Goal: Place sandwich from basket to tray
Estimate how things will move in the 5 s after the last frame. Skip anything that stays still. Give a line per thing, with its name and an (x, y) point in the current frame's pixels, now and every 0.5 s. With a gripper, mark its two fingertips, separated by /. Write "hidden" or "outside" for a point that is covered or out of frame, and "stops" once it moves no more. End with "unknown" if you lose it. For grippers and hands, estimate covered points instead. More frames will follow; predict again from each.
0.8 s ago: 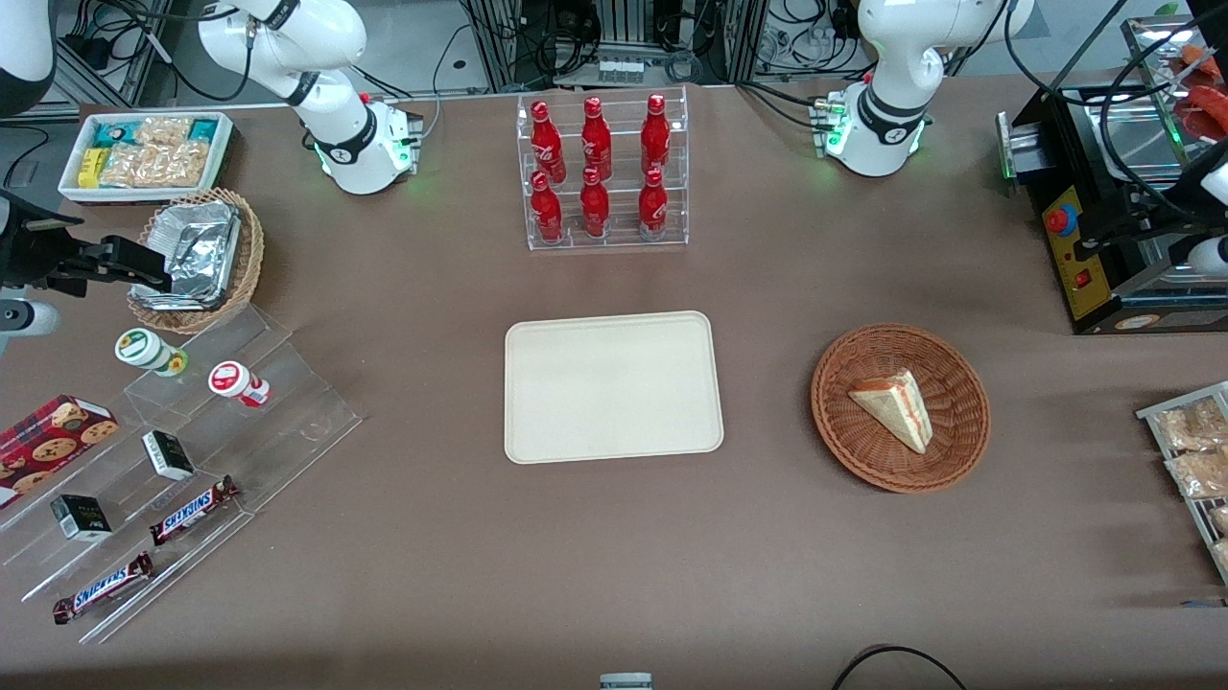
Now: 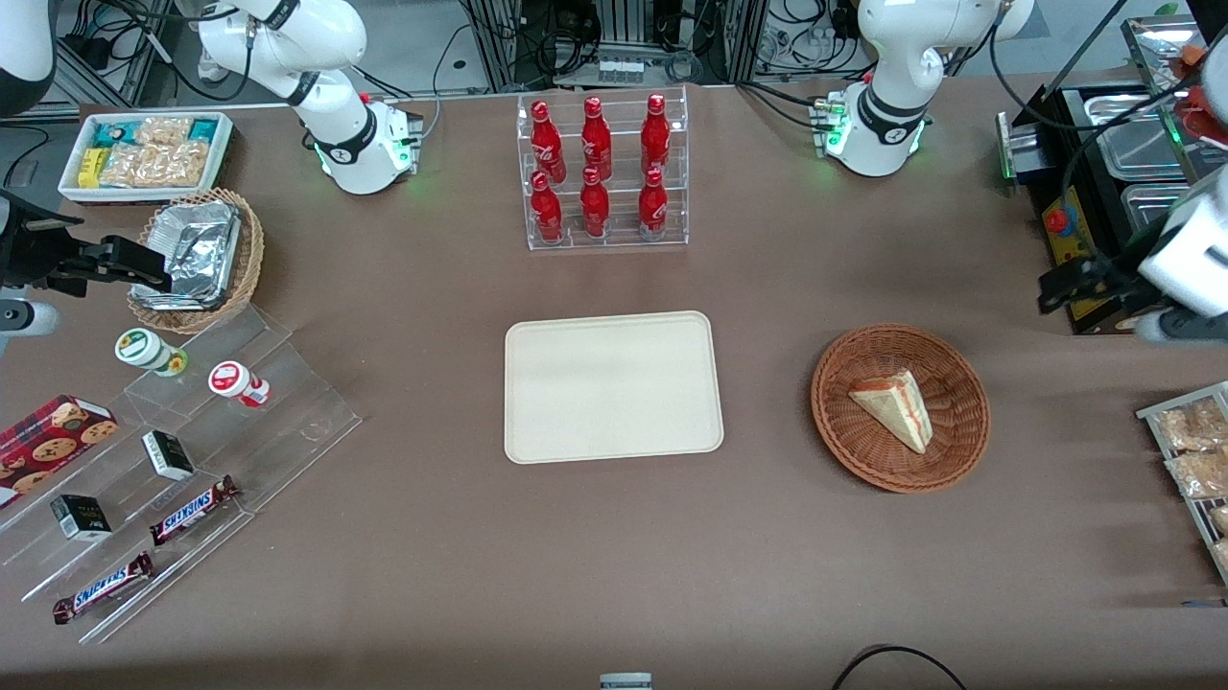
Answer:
triangular sandwich: (894, 408) (894, 408) (894, 408) (894, 408) (894, 408) (894, 408) (894, 412) (889, 407) (810, 397) (691, 398) (614, 399)
gripper: (1045, 306)/(1123, 305) (968, 368)/(1030, 356) (920, 391)/(965, 367) (885, 403)/(924, 376) (875, 401)/(913, 375) (875, 407)/(911, 381) (883, 407)/(901, 395) (891, 401)/(898, 396) (813, 376)/(821, 373) (685, 363)/(694, 364) (613, 368)/(621, 370)

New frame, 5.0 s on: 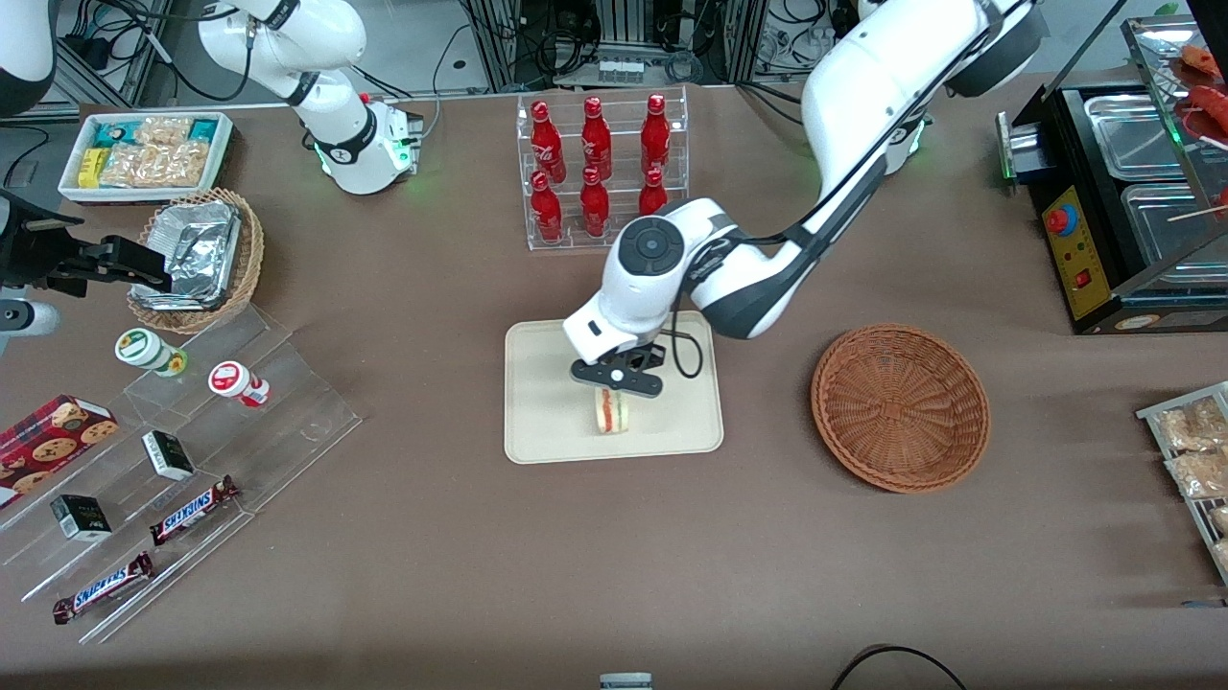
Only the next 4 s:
gripper: (609, 369)/(618, 371) (599, 373)/(607, 375) (588, 373)/(614, 377) (580, 371)/(633, 379) (635, 381)/(697, 379) (785, 378)/(852, 366) (878, 334)/(952, 331) (939, 295)/(1015, 299) (1015, 249)/(1095, 251)

